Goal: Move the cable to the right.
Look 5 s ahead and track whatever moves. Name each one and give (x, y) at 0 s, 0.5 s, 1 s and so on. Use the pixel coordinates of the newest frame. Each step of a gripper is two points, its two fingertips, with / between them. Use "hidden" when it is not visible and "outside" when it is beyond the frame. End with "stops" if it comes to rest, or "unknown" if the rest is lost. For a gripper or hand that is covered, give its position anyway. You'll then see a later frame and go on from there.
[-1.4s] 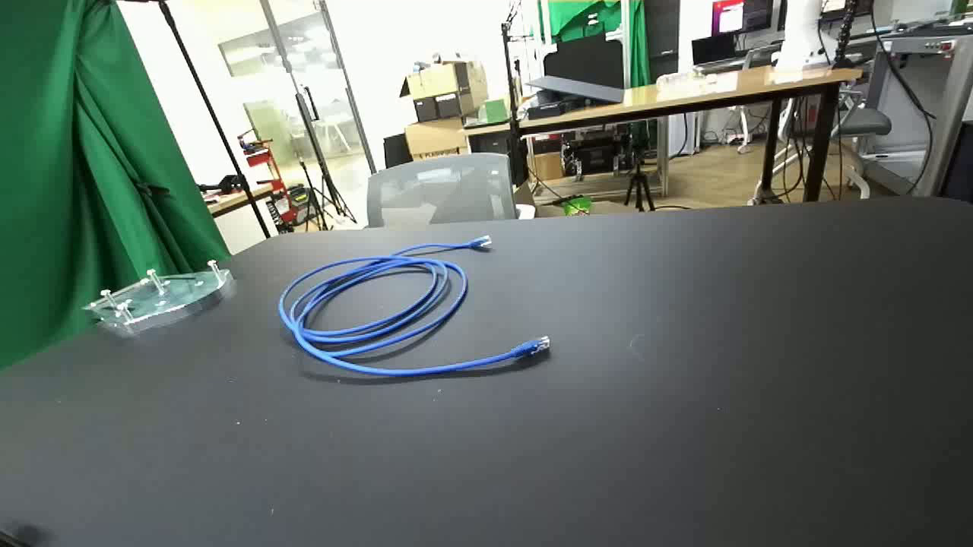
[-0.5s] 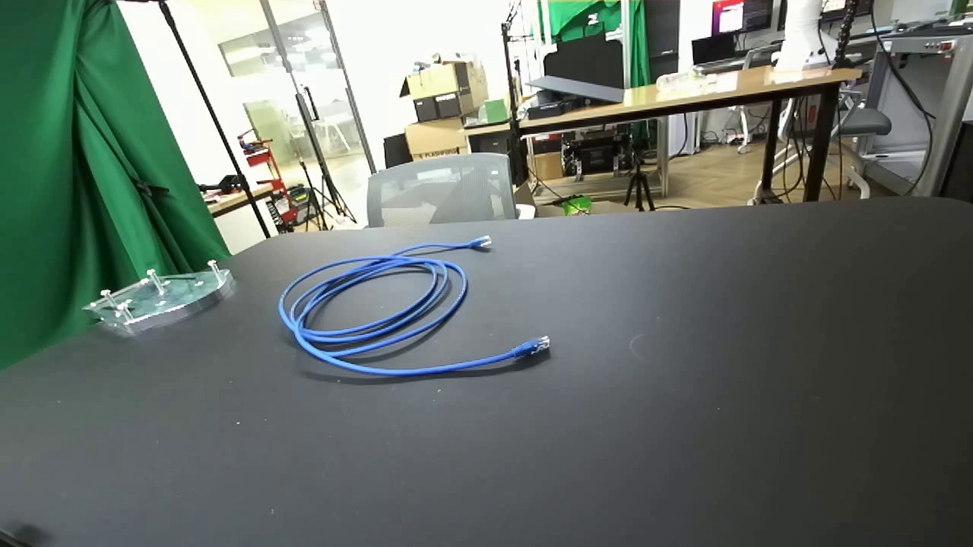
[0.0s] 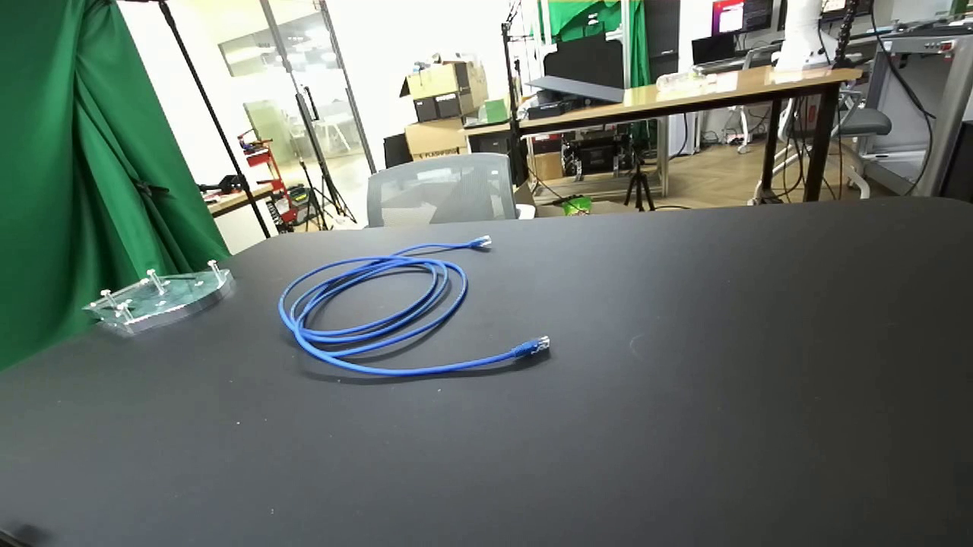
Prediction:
gripper: outside outside outside/(353, 18) (412, 51)/(321, 80) (374, 173)/(290, 189) (370, 206)/(292, 227) (358, 252)/(282, 274) (354, 296)/(291, 325) (333, 312)/(293, 333) (315, 322)/(306, 327) (300, 311)/(292, 315)

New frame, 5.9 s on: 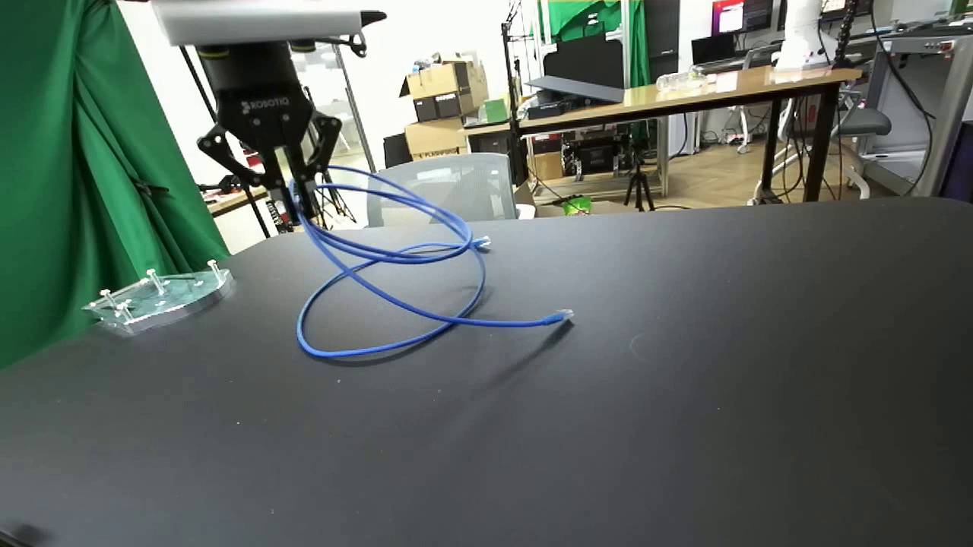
blue ethernet cable: (400, 260) (438, 263) (526, 286) (575, 305) (594, 328) stops
gripper: (308, 215)/(298, 218) (359, 193)/(347, 196) (470, 198)/(459, 199) (541, 211)/(531, 210) (576, 222)/(558, 219) (546, 211)/(496, 203) (483, 199)/(414, 198) (472, 223)/(400, 223) (527, 256)/(449, 257) (577, 282)/(495, 287) (572, 285)/(514, 293)

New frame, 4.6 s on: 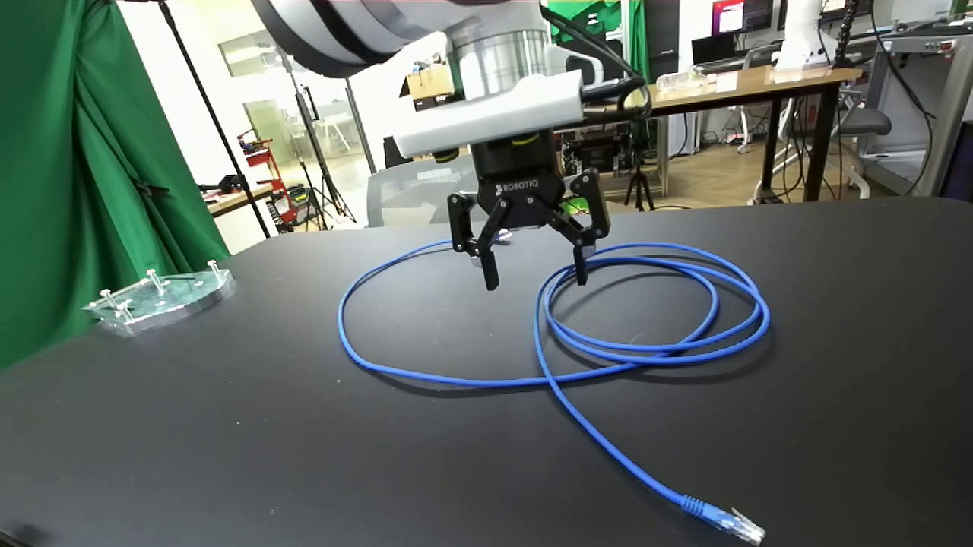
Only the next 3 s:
blue ethernet cable: (596, 334) (596, 334) (580, 327) (555, 317) (519, 302) stops
gripper: (580, 282)/(498, 288) (567, 288)/(518, 295) (546, 304)/(538, 305) (497, 284)/(492, 285) (424, 231)/(420, 230) (445, 219)/(443, 217) (450, 235)/(448, 234)

